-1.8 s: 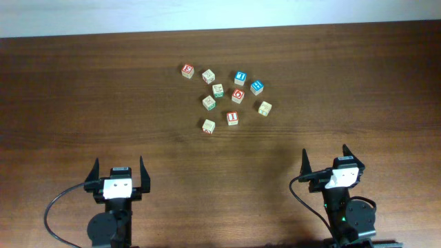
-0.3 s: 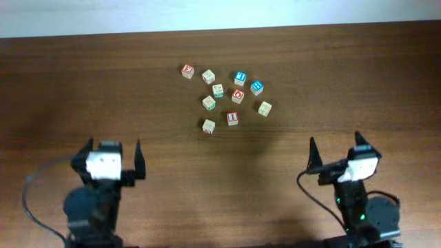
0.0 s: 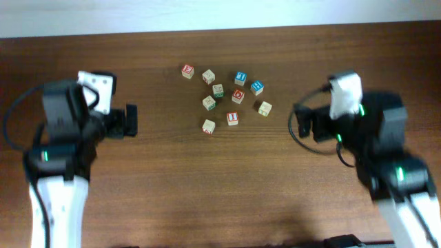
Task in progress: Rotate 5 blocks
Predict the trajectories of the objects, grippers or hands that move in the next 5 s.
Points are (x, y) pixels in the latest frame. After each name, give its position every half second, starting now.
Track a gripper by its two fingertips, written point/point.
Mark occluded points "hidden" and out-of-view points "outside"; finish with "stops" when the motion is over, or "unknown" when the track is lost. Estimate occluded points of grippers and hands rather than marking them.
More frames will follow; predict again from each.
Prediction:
wooden block with yellow side: (265, 108) (265, 108) (265, 108) (267, 127) (270, 145) (271, 154) (271, 154) (271, 154) hidden hidden hidden
red letter I block: (232, 118) (232, 118) (232, 118) (232, 118) (232, 118) (232, 118) (238, 130) (247, 149) (249, 151) stops
wooden block with red A side: (209, 126) (209, 126) (209, 126) (209, 126) (209, 126) (209, 126) (209, 126) (209, 126) (209, 126) (210, 127) (224, 145)
robot's left gripper: (93, 104)/(133, 107) (119, 99)/(152, 100) (105, 102)/(140, 98) (105, 102)/(140, 98) (105, 102)/(140, 98) (104, 103)/(139, 96) (96, 106)/(130, 95) (96, 106)/(130, 95) (96, 106)/(130, 96) (82, 109)/(118, 98) (82, 111)/(118, 100)
robot's right gripper: (295, 104)/(333, 93) (251, 99)/(269, 104) (262, 103)/(275, 108) (261, 122)/(269, 123) (262, 151)/(278, 150) (221, 105)/(240, 102) (231, 120)/(237, 119) (247, 148)/(255, 147) (225, 121)/(240, 120) (203, 126)/(216, 126) (223, 149)/(230, 148)

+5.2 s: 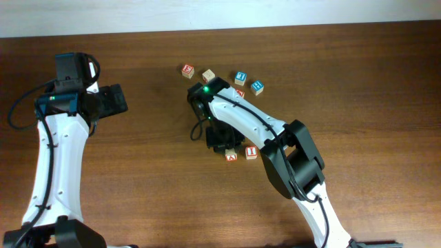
wooden block with green side: hidden hidden (209, 103) (213, 123) (217, 144) (221, 164) stops
red letter Q block: (238, 96) hidden hidden hidden hidden (238, 96) (238, 96) (238, 96) (222, 131) (205, 166) (209, 165)
robot's right gripper: (226, 154)/(235, 152) (208, 108)/(225, 107) (197, 104)/(211, 94) (207, 106)/(214, 101) (206, 147)/(211, 146) (213, 166)/(228, 162) (226, 81)/(245, 81) (230, 92)/(244, 95) (204, 128)/(209, 128) (202, 165)/(208, 163) (191, 139)/(208, 133)

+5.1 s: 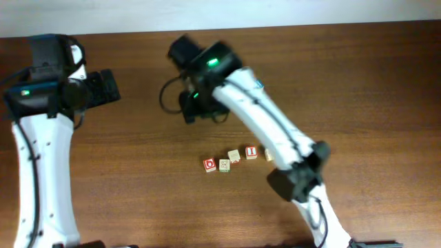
robot's left gripper: (73, 98)/(112, 87) (109, 130)/(135, 118) (171, 151)/(177, 149) (192, 165)/(197, 164) (142, 147)/(151, 140) (129, 148)/(140, 140) stops
robot's right gripper: (189, 120)/(210, 114) (260, 128)/(273, 128) (241, 163)/(243, 163) (237, 157)/(241, 157) (211, 165)/(216, 165) (210, 165)/(212, 165) (198, 165)/(210, 161) (202, 163)/(208, 161) (203, 149)/(213, 148) (219, 160)/(219, 160) (218, 163)/(218, 163)

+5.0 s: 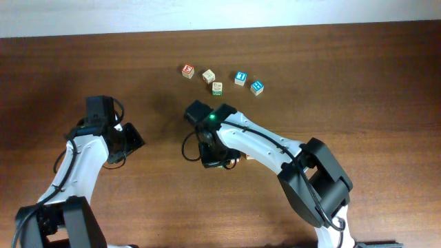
wooden block with green side: (221, 163) (219, 161) hidden hidden hidden hidden (208, 139) (208, 140) (208, 141) (208, 142) hidden
red letter Q block: hidden hidden (208, 147) (208, 147) hidden (201, 142) stops
robot's right gripper: (218, 164)/(219, 164) (219, 155)/(220, 155) (217, 174)/(218, 174) (225, 165)/(226, 165) (219, 166)/(219, 166) (224, 152)/(224, 152) (215, 140)/(216, 140) (208, 123)/(210, 123) (205, 132)/(206, 131) (221, 134)/(223, 134) (215, 147)/(215, 147)

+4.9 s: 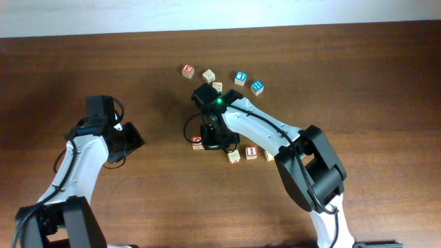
red letter I block: (251, 152) (251, 152) (251, 152) (251, 152) (251, 152) (251, 152) (251, 152) (249, 151) (243, 148) (239, 144) (237, 143)
wooden block with red A side: (234, 156) (234, 156) hidden hidden (227, 141) (218, 143) stops
robot's right gripper: (215, 148)/(216, 148) (224, 152)/(225, 152) (236, 164)/(239, 163) (224, 152)/(225, 151) (234, 139)/(236, 139) (225, 144)/(226, 144) (234, 145)/(238, 145) (250, 155)/(261, 154) (237, 149)/(247, 148) (233, 139)/(244, 139) (249, 143)/(249, 143)

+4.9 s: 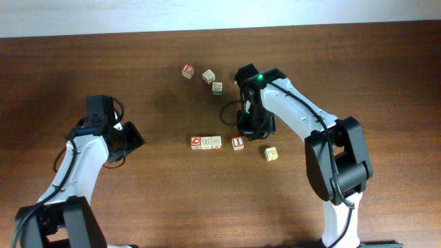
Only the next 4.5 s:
red letter I block: (238, 143) (233, 142) (229, 142) hidden hidden (227, 139) (227, 141) (227, 142) (225, 143) (223, 143)
robot's right gripper: (249, 139)/(249, 139) (240, 143)/(240, 143) (235, 138)/(236, 138) (234, 152)/(235, 152) (235, 152)/(236, 152) (233, 127)/(235, 126) (227, 133)/(229, 132) (239, 138)/(241, 139) (230, 146)/(232, 146) (241, 130)/(250, 130)

